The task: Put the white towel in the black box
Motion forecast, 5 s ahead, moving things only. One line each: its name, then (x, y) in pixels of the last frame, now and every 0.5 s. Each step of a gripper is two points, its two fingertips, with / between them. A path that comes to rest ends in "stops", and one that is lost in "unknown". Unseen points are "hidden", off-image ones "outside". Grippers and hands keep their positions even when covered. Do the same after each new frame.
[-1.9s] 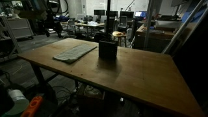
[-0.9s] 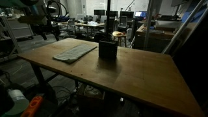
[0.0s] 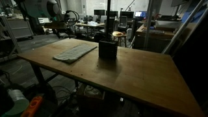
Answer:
white towel: (75, 53) (75, 53) (75, 53) (75, 53) (76, 52) (76, 51) (80, 46) (88, 39) (94, 35) (101, 32) (106, 30)
gripper: (70, 38)/(60, 38) (76, 40)/(67, 41) (79, 48)/(70, 48) (79, 51)/(72, 51) (77, 51)/(75, 51) (77, 46)/(76, 46) (81, 36)/(79, 36) (89, 29)/(87, 30) (98, 22)/(96, 22) (106, 13)/(104, 13) (108, 19)/(106, 19)

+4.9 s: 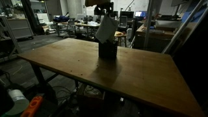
white towel: (107, 30) (104, 35) (100, 41) (104, 45) (106, 47) (107, 47) (106, 47) (104, 46) (101, 46) (99, 46) (99, 45)
black box: (108, 49) (108, 49) (108, 49) (108, 49) (108, 49) (108, 49) (107, 49) (105, 48) (102, 48) (100, 49) (100, 49)
gripper: (109, 18)/(107, 18) (104, 26)/(102, 26) (104, 31)/(102, 31) (108, 37)/(106, 38) (115, 41)/(113, 41) (113, 41)/(111, 42) (108, 42)/(106, 42) (107, 43)/(105, 43) (104, 47)/(102, 47) (102, 47)/(101, 47) (103, 45)/(98, 46)

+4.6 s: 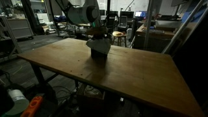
gripper: (102, 47)/(100, 47) (104, 45)/(97, 46) (105, 42)/(97, 43) (105, 40)/(95, 42) (104, 38)/(95, 39) (104, 32)/(94, 33) (103, 35)/(93, 36) (98, 41)/(88, 41) (96, 43)/(86, 43) (99, 47)/(88, 47) (104, 47)/(94, 48)

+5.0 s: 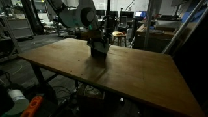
white towel: (98, 45) (99, 45) (99, 45) (98, 44) (97, 42) (97, 40) (97, 39) (97, 38) (96, 38) (95, 39) (95, 40)
gripper: (104, 47)/(94, 48) (109, 50)/(99, 51) (109, 52)/(101, 53) (106, 53)/(104, 53) (105, 46)/(104, 46) (103, 41)/(102, 41) (101, 39)/(101, 39) (99, 35)/(98, 35) (94, 37)/(93, 37) (93, 38)/(92, 39) (96, 40)/(95, 40)

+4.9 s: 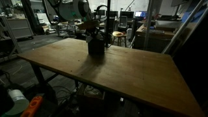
gripper: (95, 40)/(94, 40) (98, 42)/(97, 42) (99, 45)/(98, 45) (99, 44)/(96, 44) (100, 42)/(94, 44) (98, 42)/(97, 42) (97, 40)/(97, 40) (98, 35)/(96, 36) (102, 33)/(94, 36) (102, 30)/(93, 33) (97, 28)/(88, 31)

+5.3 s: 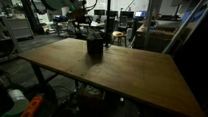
white towel: (94, 39) (94, 39) (94, 39) (94, 39) (94, 39) (94, 39) (94, 40) (94, 40) (95, 41) (95, 42) (94, 44)
gripper: (90, 28)/(81, 31) (88, 28)/(79, 31) (91, 27)/(82, 30) (94, 29)/(85, 31) (97, 31)/(89, 33) (96, 33)/(92, 34) (96, 34)/(95, 34) (100, 36)/(99, 36) (99, 38)/(99, 38) (98, 40)/(97, 40) (97, 44)/(96, 44)

